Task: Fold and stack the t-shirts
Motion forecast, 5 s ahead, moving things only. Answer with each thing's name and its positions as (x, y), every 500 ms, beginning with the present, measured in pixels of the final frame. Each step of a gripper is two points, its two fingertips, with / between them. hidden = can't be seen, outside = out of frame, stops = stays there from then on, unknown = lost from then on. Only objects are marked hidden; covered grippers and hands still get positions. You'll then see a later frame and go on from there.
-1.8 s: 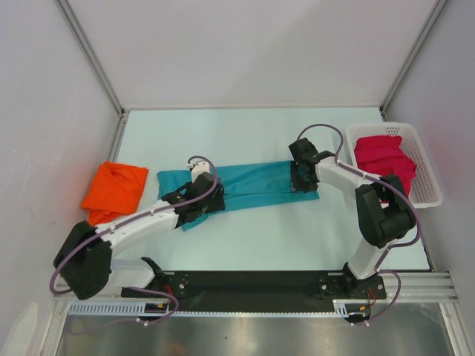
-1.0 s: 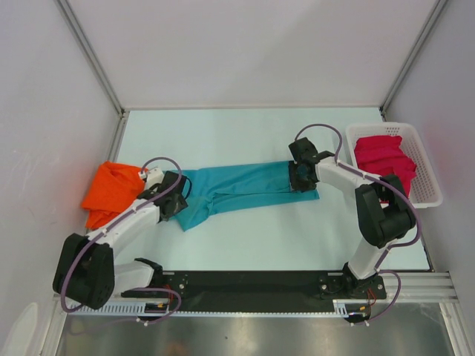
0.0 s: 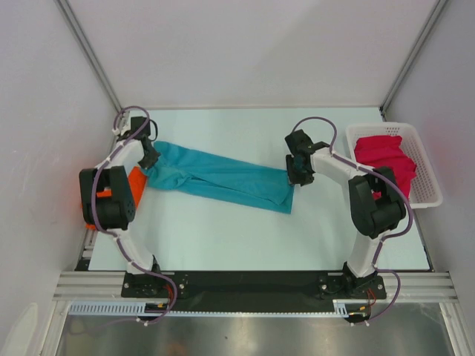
teal t-shirt: (217, 177) (215, 171) (215, 171) (215, 171) (215, 171) (215, 171) (215, 171) (216, 171) (215, 175) (212, 186) (209, 195)
robot's left gripper: (151, 165)/(151, 165) (144, 153)/(161, 141) (188, 159)/(211, 151) (228, 201)/(249, 196) (253, 212)/(274, 206) (259, 207)/(281, 200) (254, 210)/(275, 203) (265, 202)/(267, 201) (260, 217)/(260, 217) (229, 247)/(229, 247) (214, 251)/(215, 251)
robot's right gripper: (292, 185)/(300, 184) (294, 185)/(301, 184) (291, 187)/(299, 187) (298, 198)/(306, 197) (305, 197)/(312, 197) (310, 192)/(318, 192) (310, 186)/(319, 187) (311, 182)/(321, 182) (308, 181)/(318, 181) (286, 192)/(295, 192) (267, 216)/(276, 215)

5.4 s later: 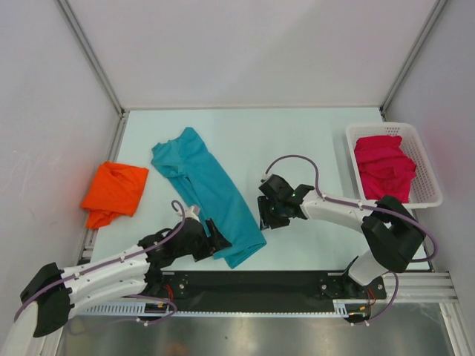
teal t-shirt: (209, 195) (209, 195) (209, 195) (209, 195) (209, 195) (209, 195) (209, 195) (210, 197) (216, 206) (215, 204) (208, 194)
robot's left gripper: (215, 252)/(230, 245) (215, 257)/(229, 249) (225, 267)/(240, 260) (231, 264)/(247, 257) (225, 265)/(234, 260) (227, 263)/(237, 256) (230, 259)/(231, 258) (228, 258)/(228, 258) (227, 276)/(227, 276) (218, 265)/(218, 265) (197, 246)/(197, 246)
robot's right gripper: (261, 228)/(270, 227) (251, 232)/(260, 231) (254, 235)/(263, 233) (260, 236)/(269, 235) (254, 234)/(263, 233) (252, 233)/(261, 232) (252, 233)/(261, 233) (260, 237)/(260, 237) (266, 245)/(266, 245) (257, 245)/(257, 245) (236, 216)/(236, 216)

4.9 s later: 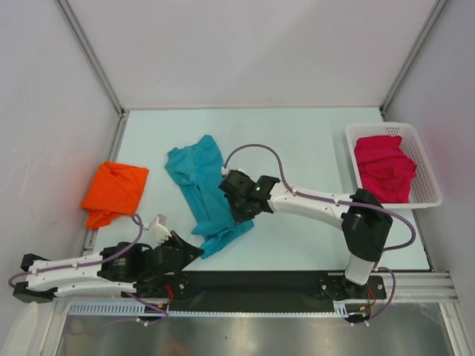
teal t-shirt: (208, 194) (208, 192) (207, 187) (209, 183) stops
robot's left gripper: (202, 250)/(202, 250) (192, 241)/(192, 241) (185, 219)/(185, 219) (190, 205)/(190, 205) (188, 193)/(188, 193) (185, 193)/(185, 193) (180, 196)/(189, 190) (180, 203)/(189, 197) (180, 206)/(189, 199) stops
robot's right gripper: (237, 221)/(237, 221) (237, 215)/(237, 215) (239, 203)/(239, 203) (239, 189)/(239, 189) (235, 176)/(235, 176) (235, 179)/(235, 179) (242, 169)/(247, 168) (240, 185)/(245, 184) (242, 195)/(246, 194) (236, 186)/(240, 185) (226, 165)/(231, 165)

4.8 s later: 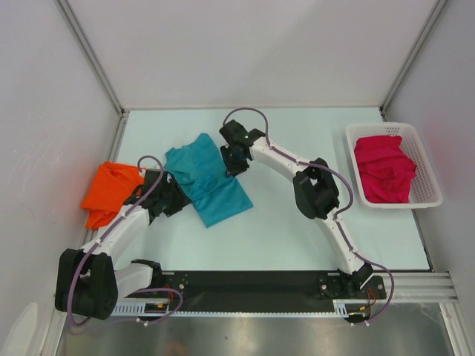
robot's left gripper: (181, 207)/(190, 201) (180, 208)/(190, 202) (191, 222)/(200, 216) (201, 220)/(209, 214) (197, 223)/(206, 218) (200, 228)/(209, 223) (201, 219)/(210, 215) (201, 220)/(210, 216) (200, 225)/(210, 220) (208, 223)/(217, 218) (217, 217)/(217, 217)
robot's right gripper: (229, 176)/(233, 175) (233, 166)/(237, 166) (250, 189)/(255, 188) (247, 198)/(252, 197) (247, 202)/(251, 201) (245, 202)/(249, 201) (244, 202)/(248, 201) (244, 202)/(248, 201) (244, 202)/(248, 201) (245, 202)/(249, 201) (251, 204)/(251, 204)

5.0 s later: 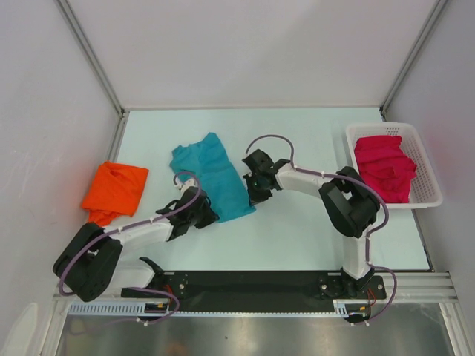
teal t-shirt: (212, 179) (212, 199) (209, 207) (207, 193) (205, 188) stops
robot's left gripper: (217, 217)/(217, 217) (207, 236)/(207, 236) (199, 245)/(199, 245) (196, 208)/(196, 208) (186, 193)/(186, 193) (181, 190)/(181, 190) (174, 191)/(186, 182) (183, 196)/(196, 188) (190, 198)/(204, 191) (199, 197)/(214, 191) (198, 202)/(213, 196)
robot's right gripper: (251, 204)/(251, 204) (251, 223)/(251, 223) (241, 229)/(241, 229) (233, 180)/(233, 180) (226, 168)/(226, 168) (237, 158)/(242, 157) (247, 172)/(252, 172) (245, 184)/(249, 183) (246, 186)/(250, 185) (248, 189)/(252, 188) (250, 189)/(254, 188)

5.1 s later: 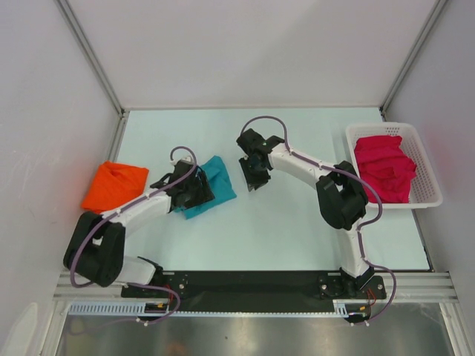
teal t-shirt: (204, 188) (197, 181) (196, 179) (196, 177) (196, 177) (196, 177) (196, 177) (196, 177) (196, 177) (197, 175) (200, 173)
robot's left gripper: (198, 202)/(213, 196) (183, 177)/(197, 169) (186, 168)/(200, 161) (184, 162)/(197, 154) (170, 157)/(184, 147) (173, 170)/(187, 161) (171, 167)/(185, 158) (159, 169)/(174, 159) (165, 204)/(179, 194) (165, 199)/(179, 189) (161, 192)/(176, 182)
robot's right gripper: (250, 189)/(254, 188) (254, 188)/(258, 187) (257, 188)/(261, 188) (264, 190)/(268, 189) (260, 193)/(264, 192) (265, 194)/(269, 194) (271, 197)/(274, 196) (267, 206)/(271, 205) stops

